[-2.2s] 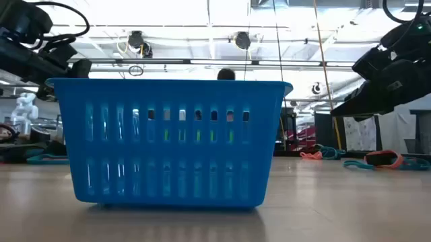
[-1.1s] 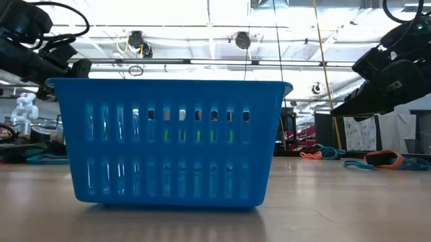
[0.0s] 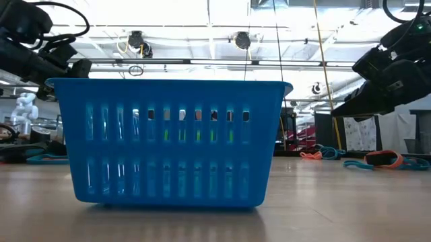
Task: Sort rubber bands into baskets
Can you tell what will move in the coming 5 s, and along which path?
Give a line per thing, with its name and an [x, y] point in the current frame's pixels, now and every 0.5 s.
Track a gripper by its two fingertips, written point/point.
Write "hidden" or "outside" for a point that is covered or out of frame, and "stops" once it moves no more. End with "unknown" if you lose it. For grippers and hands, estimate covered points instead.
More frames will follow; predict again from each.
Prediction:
robot's left gripper: [96, 99]/[105, 96] [96, 99]/[105, 96] [97, 99]/[106, 96] [103, 103]/[111, 92] [110, 90]/[116, 76] [118, 70]/[123, 60] [103, 94]/[96, 88] [91, 117]/[75, 111] [82, 144]/[65, 142] [75, 155]/[58, 154] [74, 148]/[74, 148]
robot's right gripper: [331, 115]/[331, 115] [331, 114]/[331, 114] [319, 90]/[319, 90] [315, 80]/[315, 80] [310, 57]/[310, 58] [270, 17]/[269, 23] [215, 19]/[216, 25] [198, 35]/[201, 42] [216, 57]/[217, 61] [232, 74]/[232, 76] [235, 79]/[235, 81]

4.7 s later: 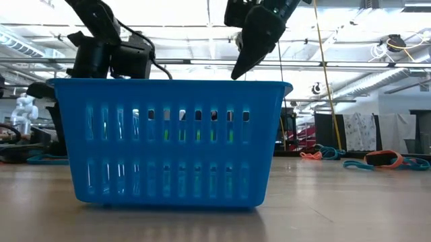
robot's left gripper: [76, 151]/[67, 151] [87, 135]/[86, 135] [186, 83]/[186, 83] [199, 114]/[199, 114] [196, 123]/[199, 118] [175, 98]/[177, 92] [117, 90]/[118, 87] [165, 100]/[167, 96] [156, 98]/[160, 90] [163, 92]/[167, 78] [178, 82]/[181, 63]
robot's right gripper: [234, 76]/[233, 78] [242, 84]/[242, 85] [272, 89]/[272, 90] [257, 68]/[257, 68] [248, 63]/[248, 63] [254, 68]/[254, 68] [252, 66]/[252, 66] [252, 84]/[252, 84] [248, 121]/[253, 123] [244, 154]/[256, 155] [249, 143]/[250, 143]

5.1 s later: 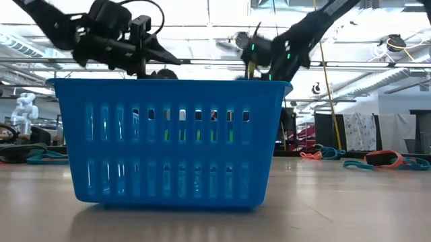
robot's left gripper: [179, 84]/[181, 63] [203, 89]/[207, 65] [221, 76]/[223, 51] [221, 71]/[221, 69] [220, 71]/[220, 70] [201, 85]/[201, 85] [206, 112]/[206, 112] [205, 116]/[205, 116] [203, 123]/[203, 123] [203, 125]/[203, 124] [201, 126]/[206, 121]
robot's right gripper: [243, 130]/[243, 130] [219, 76]/[219, 76] [218, 70]/[218, 70] [218, 70]/[219, 73] [241, 58]/[243, 74] [314, 95]/[319, 101] [375, 74]/[375, 83] outside outside outside outside

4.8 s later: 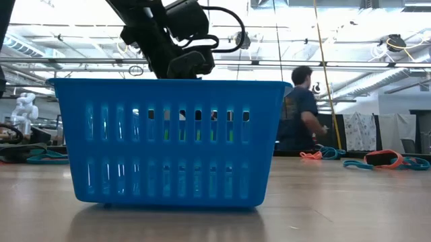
robot's left gripper: [202, 125]/[205, 123] [216, 105]/[221, 91] [279, 9]/outside outside outside outside [302, 16]/outside [301, 3]/[301, 1] [262, 87]/[262, 87] [231, 95]/[231, 94] [211, 122]/[212, 121]
robot's right gripper: outside outside outside [316, 19]/[316, 19] [315, 15]/[315, 15] [309, 14]/[309, 14] [301, 21]/[301, 21] [301, 18]/[302, 24] [316, 15]/[319, 29] [317, 17]/[319, 30] [307, 23]/[309, 34]

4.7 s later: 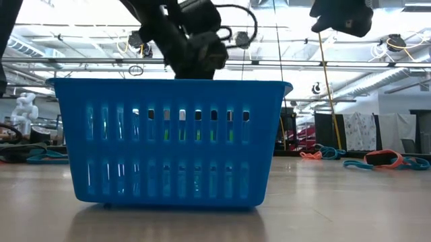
robot's left gripper: [218, 114]/[219, 114] [210, 123]/[212, 121] [208, 123]/[216, 115] [172, 110]/[181, 106] [127, 133]/[135, 133] [134, 147]/[141, 146] [131, 152]/[137, 153] [150, 134]/[151, 134] [189, 107]/[189, 107] [215, 86]/[215, 86] [217, 113]/[219, 110]
robot's right gripper: [311, 20]/[313, 32] [309, 25]/[311, 35] [328, 40]/[326, 48] [318, 48]/[318, 55] [296, 65]/[301, 71] [293, 72]/[298, 77] [299, 74]/[302, 79] [309, 74]/[310, 78] [321, 83]/[321, 87] [321, 86]/[319, 91] [310, 82]/[311, 87]

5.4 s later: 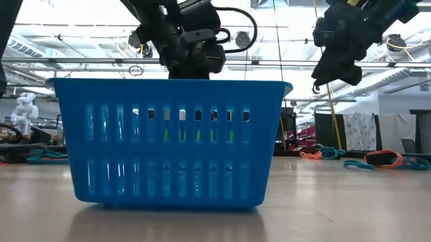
robot's left gripper: [209, 118]/[213, 110] [211, 106]/[215, 99] [221, 102]/[227, 96] [219, 136]/[227, 133] [213, 152]/[219, 151] [216, 151]/[222, 150] [224, 145]/[233, 142] [222, 147]/[236, 143] [221, 147]/[236, 145] [221, 147]/[236, 148] [220, 148]/[231, 150]
robot's right gripper: [313, 78]/[315, 85] [315, 74]/[317, 82] [321, 85]/[326, 90] [328, 96]/[334, 100] [329, 95]/[335, 100] [330, 93]/[335, 99] [331, 92]/[336, 98] [331, 92]/[336, 98] [329, 91]/[334, 97] [324, 87]/[328, 93] [324, 87]/[328, 93]

